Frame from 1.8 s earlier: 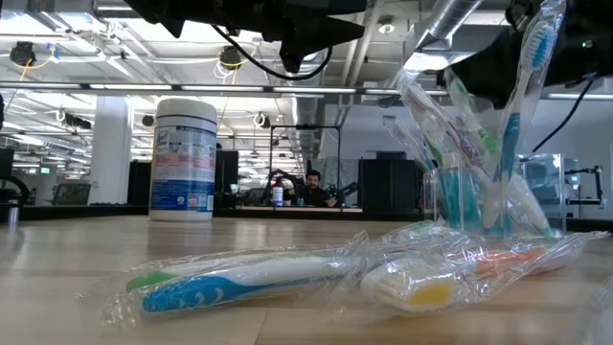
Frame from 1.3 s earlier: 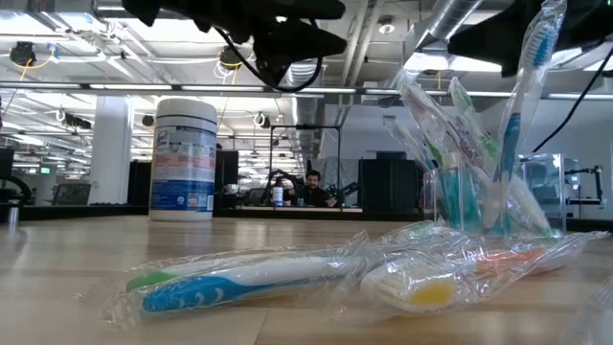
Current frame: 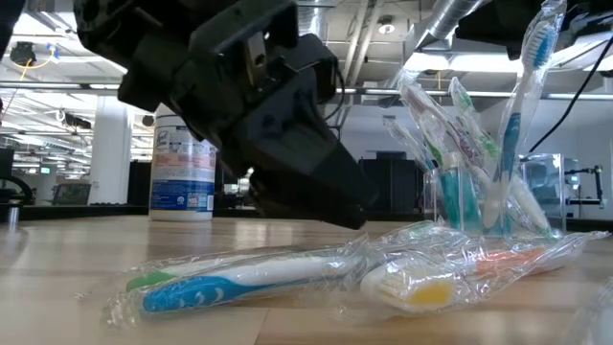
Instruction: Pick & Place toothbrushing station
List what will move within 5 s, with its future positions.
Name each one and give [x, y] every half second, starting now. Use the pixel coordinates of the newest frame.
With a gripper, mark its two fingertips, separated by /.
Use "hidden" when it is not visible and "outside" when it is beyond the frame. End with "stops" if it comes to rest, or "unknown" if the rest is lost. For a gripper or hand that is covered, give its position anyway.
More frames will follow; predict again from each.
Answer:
wrapped green and white toothbrush: [285, 258] [285, 258] [285, 258] [306, 206] [326, 154] [346, 104] [359, 64] [373, 24] [373, 10] stops
robot's left gripper: [363, 222]/[372, 199] [370, 233]/[381, 214] [389, 253]/[405, 235] [392, 249]/[394, 247] [403, 194]/[403, 194] [410, 49]/[410, 49] outside outside outside stops
robot's right gripper: [461, 25]/[458, 31] [461, 25]/[458, 32] [461, 27]/[458, 33] [461, 27]/[458, 33] [461, 27]/[458, 33] [461, 27]/[458, 33] [460, 13]/[456, 20] outside/[440, 5] outside outside outside/[391, 3]

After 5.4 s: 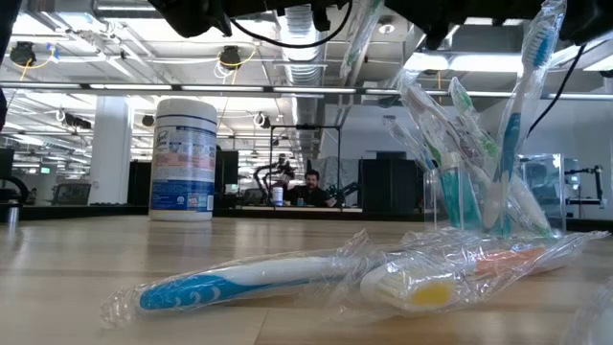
wrapped green and white toothbrush: [371, 8] [370, 15] [404, 20] [441, 49] [457, 75] [467, 99] [469, 124] [471, 142] stops
robot's right gripper: outside outside outside [434, 31]/[434, 32] [448, 77]/[448, 78] [451, 100]/[451, 100] [452, 123]/[452, 123] [445, 143]/[445, 144] [443, 152]/[444, 153] [443, 152]/[444, 154] [442, 145]/[444, 150]

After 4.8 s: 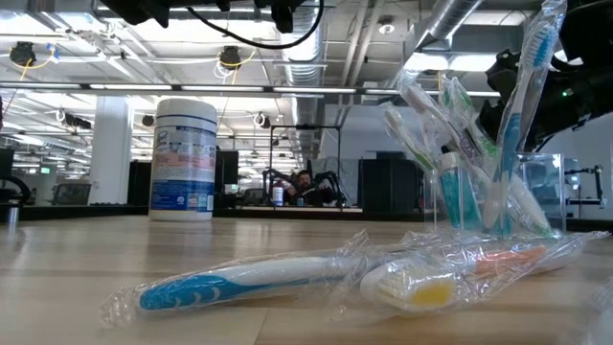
wrapped green and white toothbrush: [473, 145] [474, 142] [474, 142] [475, 142] [476, 139] [474, 148] [469, 173] stops
robot's left gripper: outside outside outside outside outside outside outside outside [327, 23]/[325, 11] [315, 154]/[313, 129] [361, 201]/[368, 172]
robot's right gripper: [442, 151]/[445, 155] [441, 130]/[443, 135] [444, 126]/[444, 127] [445, 129]/[445, 130] [441, 118]/[442, 122] [441, 116]/[443, 124] [440, 114]/[442, 119] [439, 94]/[439, 97] [444, 47]/[443, 52] [449, 43]/[448, 49] [443, 56]/[443, 61]

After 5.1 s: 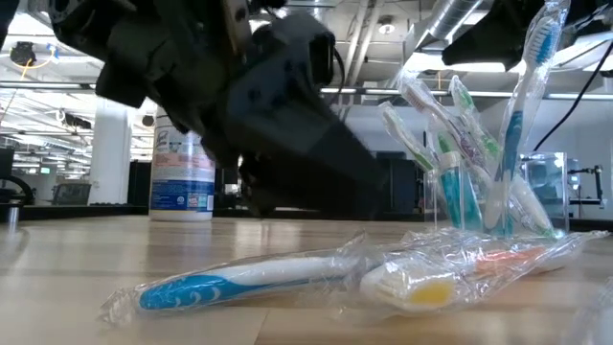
wrapped blue and white toothbrush: [297, 272] [297, 272] [297, 272] [297, 272] [297, 272] [298, 272] [304, 270] [312, 267] [314, 267] [318, 267] [322, 267]
robot's left gripper: [373, 209]/[381, 180] [388, 243]/[403, 219] [391, 246]/[407, 221] [390, 246]/[408, 220] [411, 255]/[434, 229] [430, 261]/[450, 242] [431, 260]/[431, 260] [428, 229]/[428, 229] [426, 212]/[430, 208] [414, 224]/[436, 203] [428, 253]/[452, 234]

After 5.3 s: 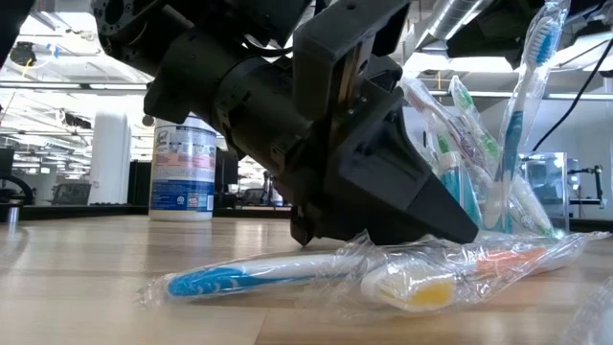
wrapped blue and white toothbrush: [325, 266] [356, 201] [387, 135] [389, 83] [372, 38] [363, 11] [367, 9] [380, 8] [396, 9] stops
robot's left gripper: [446, 259]/[470, 243] [450, 254]/[450, 254] [462, 124]/[462, 124] outside outside outside outside outside outside stops
robot's right gripper: [449, 46]/[448, 52] [447, 54]/[446, 60] [443, 48]/[443, 54] [443, 47]/[442, 53] [438, 30]/[437, 37] outside outside outside outside outside outside

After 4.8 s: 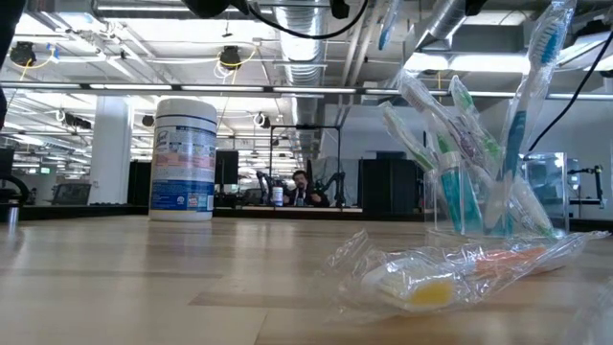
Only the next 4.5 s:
wrapped blue and white toothbrush: [392, 11] [401, 11] [421, 13] [445, 19] [457, 38] [460, 66] [463, 96] [465, 114] [468, 132] [469, 144]
robot's right gripper: outside outside outside outside [466, 11]/[466, 11] [465, 49]/[465, 49] [466, 74]/[466, 74] [468, 93]/[468, 93] [469, 111]/[469, 111] [469, 126]/[469, 126]

